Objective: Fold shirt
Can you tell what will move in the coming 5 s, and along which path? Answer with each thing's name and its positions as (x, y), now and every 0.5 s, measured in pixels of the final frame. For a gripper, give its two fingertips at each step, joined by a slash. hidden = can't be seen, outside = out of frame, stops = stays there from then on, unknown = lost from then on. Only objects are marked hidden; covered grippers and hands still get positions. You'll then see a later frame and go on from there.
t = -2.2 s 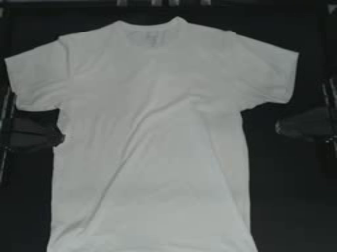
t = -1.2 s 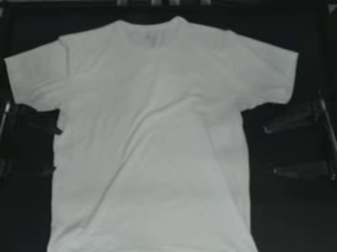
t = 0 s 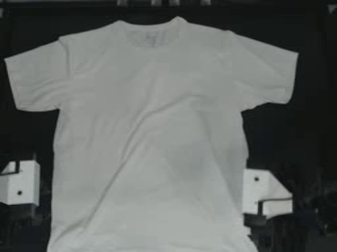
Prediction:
robot's left gripper: (46, 184)/(43, 227) (51, 214)/outside (62, 235)/outside (64, 248)/outside (62, 250)/outside (62, 248)/outside outside outside outside outside outside
robot's right gripper: (246, 238)/(247, 191) outside/(243, 222) outside/(238, 232) outside/(234, 246) outside/(234, 244) outside/(231, 241) outside/(233, 247) outside outside outside outside

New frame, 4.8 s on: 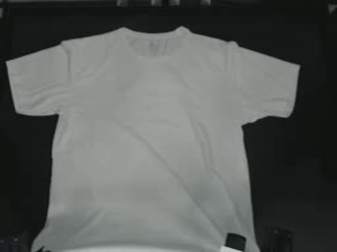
white t-shirt: (151, 137) (151, 129) (152, 107) (152, 97) (152, 91) (153, 88) stops
robot's left gripper: outside (34, 232)/(35, 235) (38, 162)/(39, 164) (36, 96)/(37, 98) (40, 58)/(42, 60) (53, 43)/(54, 45) (64, 34)/(65, 36) (70, 39)/(72, 43) (61, 27)/(82, 55) (49, 18)/(75, 45) (27, 41)/(59, 59)
robot's right gripper: outside (247, 230)/(248, 227) (250, 163)/(251, 160) (244, 95)/(245, 92) (237, 54)/(238, 52) (237, 36)/(239, 34) (231, 34)/(232, 32) (228, 42)/(230, 40) (211, 46)/(233, 26) (217, 39)/(241, 20) (241, 55)/(270, 42)

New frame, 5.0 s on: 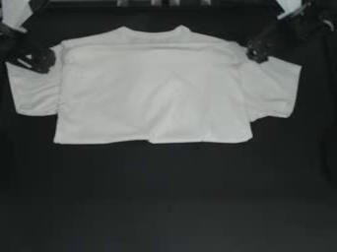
robot's left gripper: (27, 41)/(59, 59) (15, 57)/(49, 70) (16, 69)/(50, 79) (20, 74)/(53, 82) (16, 77)/(49, 84) (22, 81)/(50, 86) (37, 84)/(39, 84) (43, 73)/(45, 73) (38, 66)/(40, 66) (35, 64)/(37, 64) (36, 63)/(38, 64)
robot's right gripper: (241, 55)/(270, 42) (253, 70)/(284, 61) (258, 75)/(290, 68) (259, 76)/(290, 69) (257, 76)/(289, 68) (257, 75)/(288, 68) (256, 76)/(286, 68) (257, 84)/(287, 76) (257, 89)/(286, 82) (262, 91)/(278, 87) (262, 85)/(264, 84)

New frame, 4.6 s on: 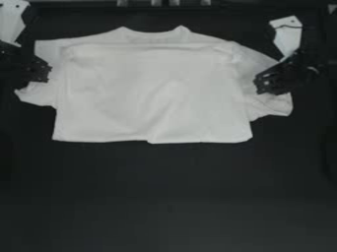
robot's left gripper: (34, 65)/(36, 65) (40, 60)/(42, 61) (62, 53)/(64, 54) (98, 58)/(100, 59) (115, 65)/(116, 66) (130, 68)/(131, 69) (137, 69)/(139, 70) (132, 64)/(153, 79) (128, 53)/(152, 73) (112, 40)/(135, 66) (103, 69)/(115, 104)
robot's right gripper: (266, 91)/(272, 89) (257, 77)/(260, 76) (234, 63)/(236, 62) (202, 63)/(204, 63) (186, 67)/(188, 67) (181, 71)/(183, 70) (181, 71)/(183, 70) (169, 72)/(188, 64) (165, 66)/(191, 53) (170, 62)/(195, 43) (184, 89)/(201, 61)

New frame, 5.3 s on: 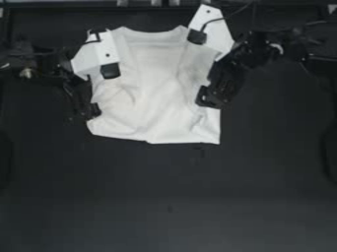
white t-shirt: (155, 85) (155, 85) (155, 85) (155, 85) (155, 85) (155, 85) (155, 85) (155, 84) (154, 83) (157, 92) (167, 110)
robot's left gripper: (93, 81)/(104, 115) (97, 94)/(102, 129) (98, 96)/(101, 131) (103, 99)/(106, 133) (108, 103)/(111, 137) (112, 106)/(114, 139) (111, 108)/(112, 140) (109, 107)/(111, 139) (113, 121)/(112, 126) (113, 130)/(113, 133) (118, 146)/(117, 148)
robot's right gripper: (192, 101)/(206, 73) (200, 121)/(203, 87) (205, 129)/(206, 95) (204, 133)/(205, 101) (197, 136)/(199, 105) (195, 139)/(197, 109) (191, 149)/(193, 119) (192, 148)/(194, 118) (200, 133)/(201, 127) (201, 136)/(202, 133) (215, 151)/(216, 148)

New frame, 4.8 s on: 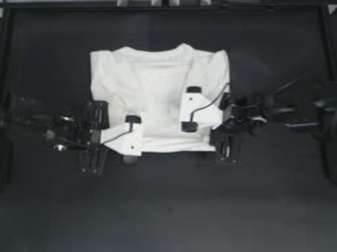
white t-shirt: (160, 101) (171, 121) (170, 142) (168, 148) (168, 138) (167, 135) (166, 131) (165, 129) (165, 129) (165, 125) (165, 124)
robot's left gripper: (115, 137)/(115, 140) (120, 157)/(120, 160) (111, 184)/(111, 187) (110, 182)/(111, 185) (114, 138)/(115, 141) (113, 120)/(114, 122) (111, 110)/(112, 112) (111, 99)/(116, 115) (113, 86)/(123, 118) (117, 71)/(128, 104) (137, 69)/(146, 105)
robot's right gripper: (207, 142)/(208, 140) (223, 163)/(223, 160) (230, 181)/(231, 178) (229, 175)/(230, 172) (232, 134)/(233, 132) (230, 114)/(231, 112) (226, 102)/(227, 100) (223, 102)/(225, 99) (209, 108)/(229, 85) (208, 92)/(230, 74) (226, 109)/(250, 101)

